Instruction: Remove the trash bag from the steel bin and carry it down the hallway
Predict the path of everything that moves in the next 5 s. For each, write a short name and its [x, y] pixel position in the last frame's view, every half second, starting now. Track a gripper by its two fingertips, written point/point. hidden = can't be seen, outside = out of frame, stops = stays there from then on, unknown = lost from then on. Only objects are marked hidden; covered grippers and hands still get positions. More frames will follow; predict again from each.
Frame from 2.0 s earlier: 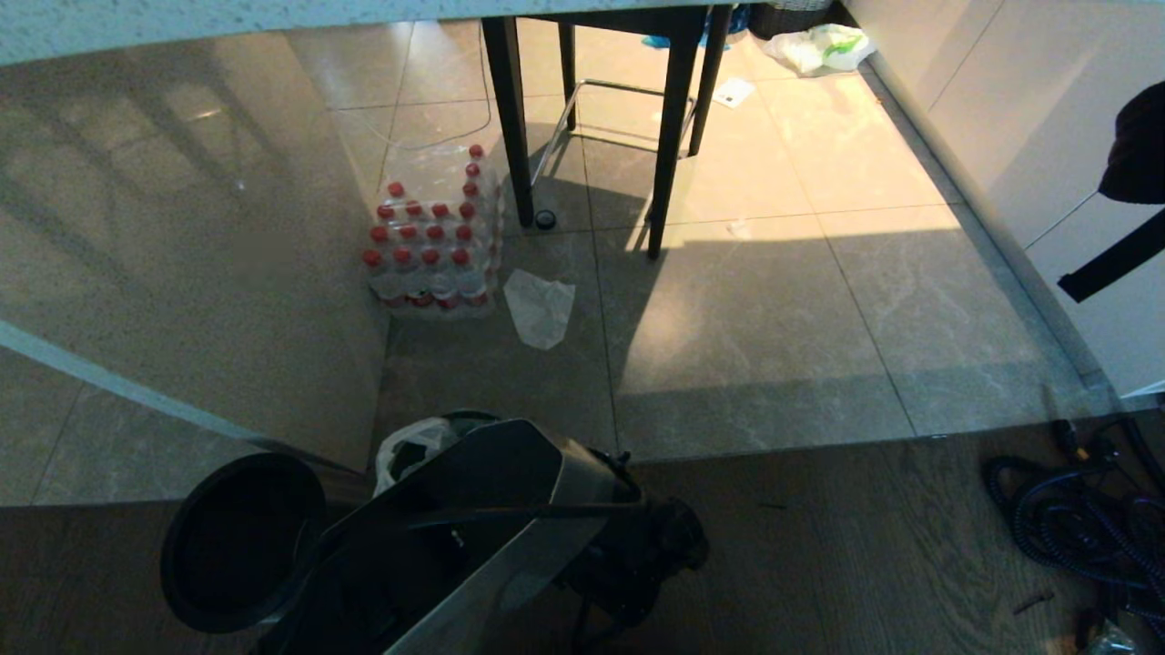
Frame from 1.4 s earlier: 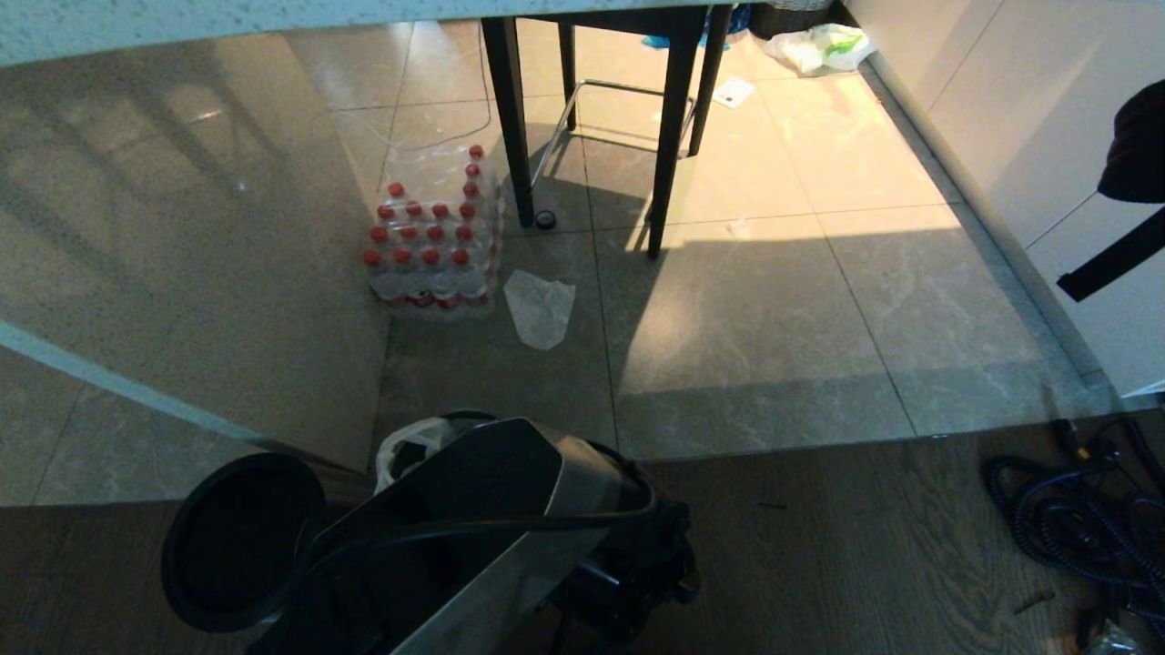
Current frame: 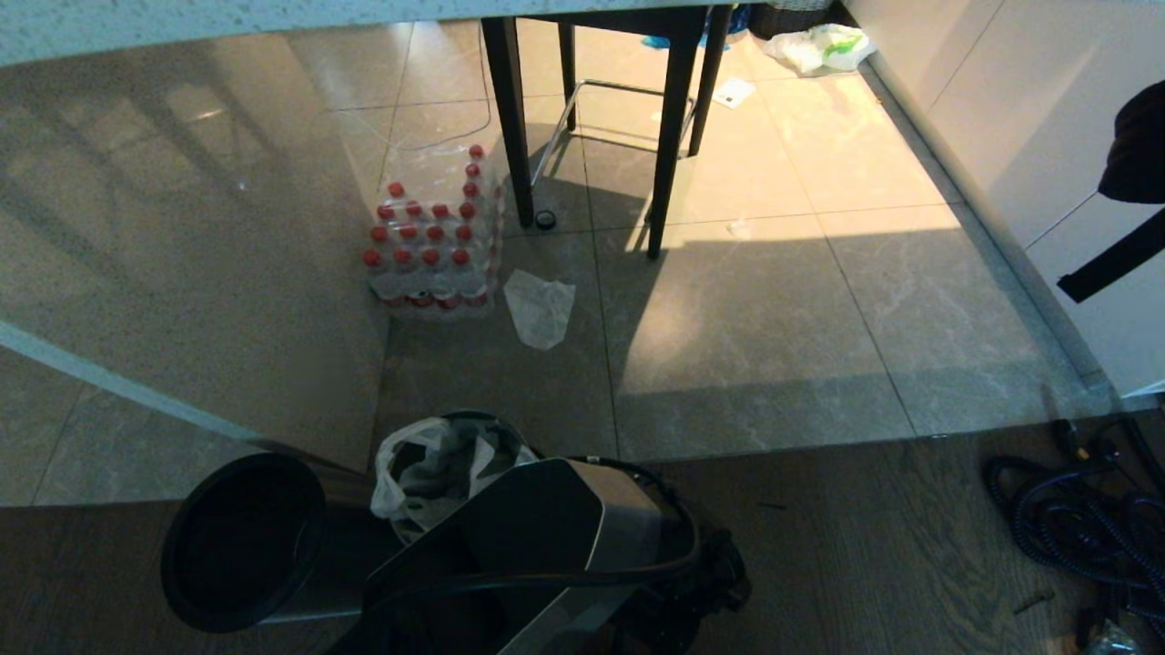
white plastic trash bag with green print: [448, 488] [439, 482] [439, 482] [439, 482] [439, 482] [439, 482] [439, 482] [433, 482] [426, 482] stops
robot's left gripper: [536, 490]/[570, 552] [536, 491]/[569, 552] [521, 465]/[561, 515] [502, 446]/[543, 492] [494, 413]/[545, 455] [455, 394]/[510, 437] [429, 387]/[485, 438] [378, 395]/[435, 449] [311, 403]/[373, 461] [295, 413]/[358, 464] [287, 411]/[352, 455]

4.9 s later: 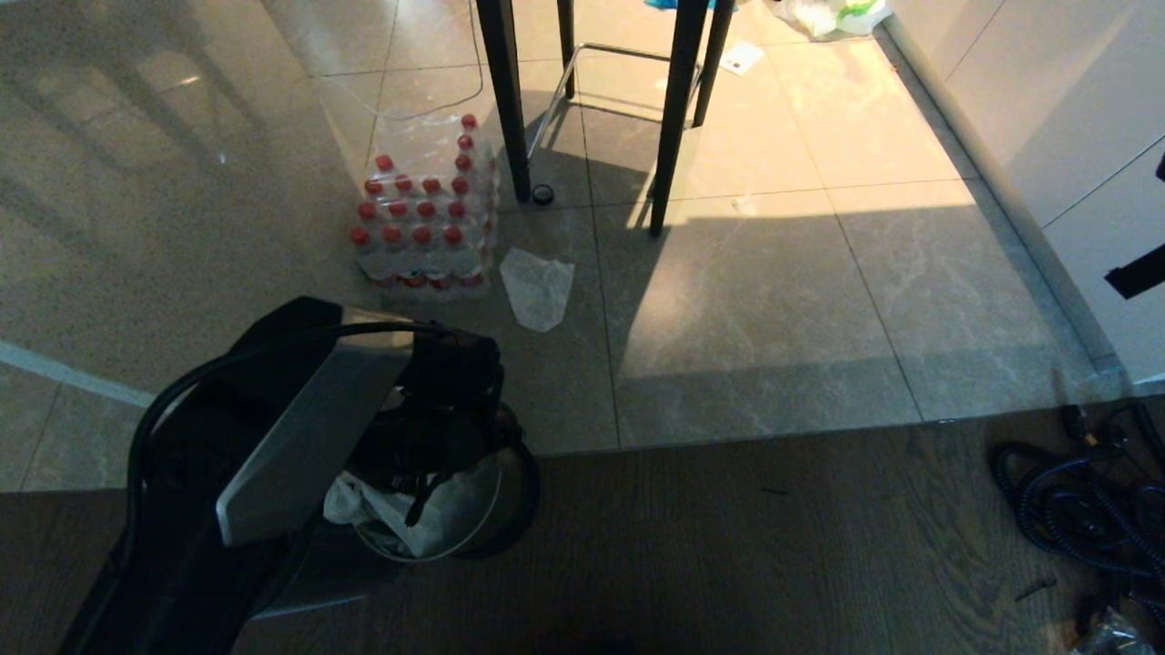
white plastic trash bag with green print: [419, 484] [419, 484] [412, 480] [400, 482] [383, 488] [366, 495] [322, 488] [264, 474] [207, 474] [153, 510] [121, 545]
robot's left gripper: [287, 412]/[353, 456] [293, 415]/[343, 448] [329, 444]/[332, 446] [349, 482]/[353, 483] [375, 486]/[380, 486] [305, 550]/[311, 550] [223, 461]/[229, 461] [53, 356]/[62, 355] outside outside outside

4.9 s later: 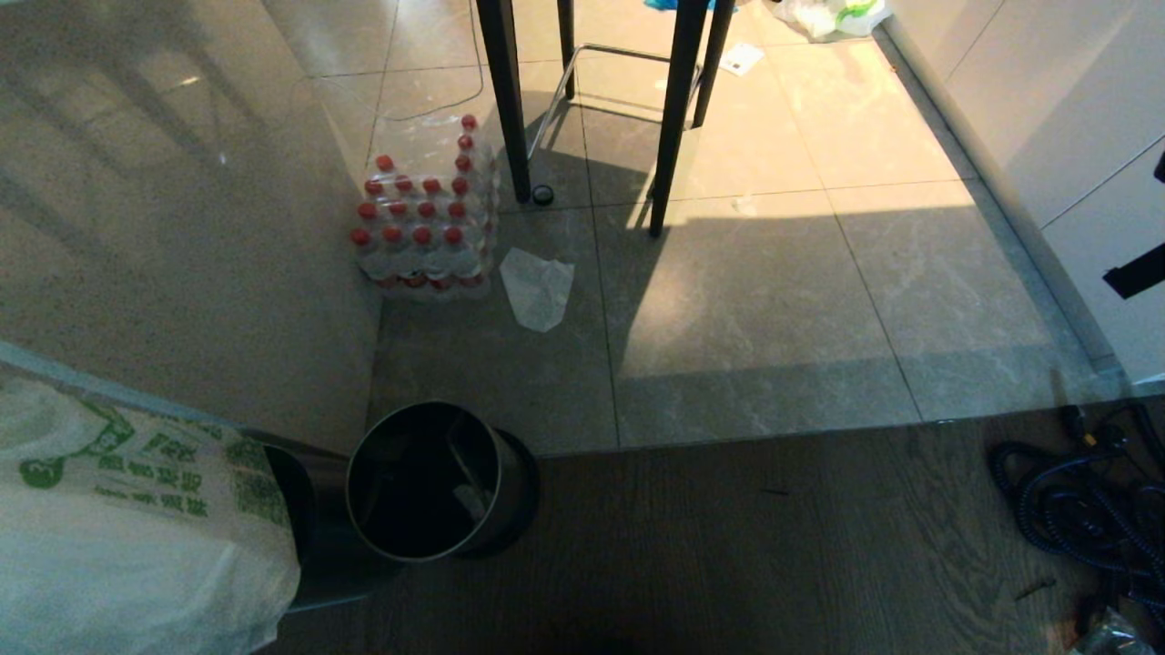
white plastic trash bag with green print: [113, 537] [141, 568] [170, 600] [197, 630] [205, 631] [212, 632] [218, 633] [221, 635] [219, 636] hidden hidden

